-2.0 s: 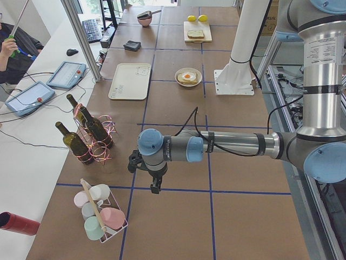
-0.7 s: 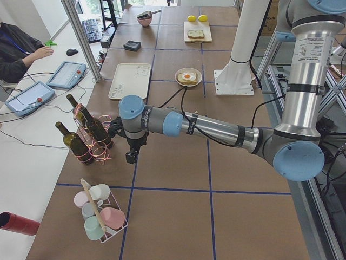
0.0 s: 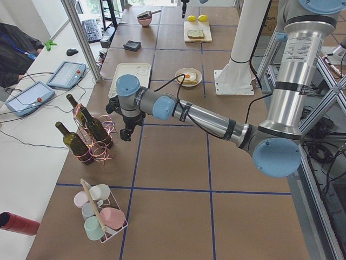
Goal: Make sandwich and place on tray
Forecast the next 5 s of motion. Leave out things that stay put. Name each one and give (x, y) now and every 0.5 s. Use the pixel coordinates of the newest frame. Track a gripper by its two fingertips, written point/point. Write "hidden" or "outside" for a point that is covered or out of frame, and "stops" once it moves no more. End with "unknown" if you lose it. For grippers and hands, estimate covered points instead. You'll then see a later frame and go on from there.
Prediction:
bread slice: (196, 34) (196, 34) (196, 34) (196, 34) (196, 34) (196, 34) (194, 33) (191, 32) (187, 46) (185, 59) (186, 66)
robot's left gripper: (129, 140)/(140, 126) (130, 120)/(141, 108) (136, 108)/(145, 96) (138, 106)/(146, 93) stops
robot's right gripper: (183, 20)/(183, 17) (189, 24)/(188, 21) (193, 30)/(192, 26) (195, 32)/(194, 28) (196, 33)/(195, 31) (196, 33)/(196, 32) (196, 32)/(195, 32) (192, 29)/(192, 29) (183, 37)/(183, 37) (186, 58)/(186, 58) (187, 69)/(187, 69)

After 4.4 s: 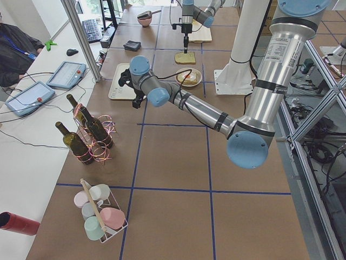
bread slice: (185, 58) (186, 65) (187, 72) (188, 75) (188, 75) (188, 75) (188, 75) (188, 75) (188, 75) (188, 74) (187, 72)
robot's left gripper: (139, 106)/(147, 93) (139, 107)/(146, 94) (139, 107)/(146, 94) (141, 105)/(148, 92) (154, 99)/(159, 87) (170, 91)/(172, 80) (183, 88)/(184, 81) (188, 90)/(188, 84) (190, 90)/(190, 86) (190, 89)/(190, 87) (189, 83)/(189, 83)
robot's right gripper: (185, 54)/(185, 54) (186, 68)/(186, 68) (188, 70)/(188, 70) (187, 69)/(187, 67) (181, 60)/(182, 55) (173, 49)/(172, 43) (168, 40)/(167, 34) (168, 37)/(167, 31) (168, 36)/(166, 30) stops

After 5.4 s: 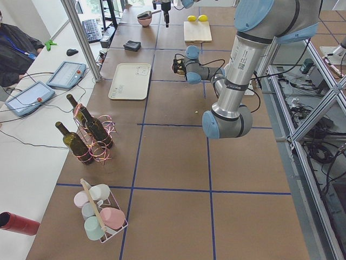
bread slice: (185, 67) (167, 69) (150, 70) (132, 72) (129, 76) stops
round plate with bread and fried egg: (186, 69) (169, 71) (151, 73) (134, 75) (130, 78) stops
robot's left gripper: (186, 77)/(186, 77) (173, 73)/(173, 73) (154, 73)/(153, 72) (142, 81)/(142, 80) (139, 86)/(138, 85) (140, 86)/(136, 82) (146, 88)/(141, 78) (145, 92)/(145, 81) (135, 105)/(141, 94) (119, 129)/(131, 118) (120, 159)/(131, 145)
robot's right gripper: (168, 28)/(166, 23) (168, 20)/(166, 14) (170, 9)/(168, 5) (171, 6)/(170, 2) (171, 5)/(170, 1) (171, 5)/(170, 1) (171, 5)/(170, 1) (172, 5)/(171, 1) (172, 3)/outside stops

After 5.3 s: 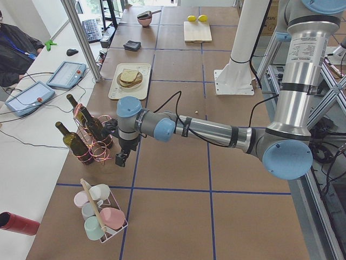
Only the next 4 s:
robot's left gripper: (123, 166)/(134, 151) (136, 178)/(143, 160) (147, 187)/(153, 168) (150, 188)/(155, 169) (152, 186)/(158, 167) stops

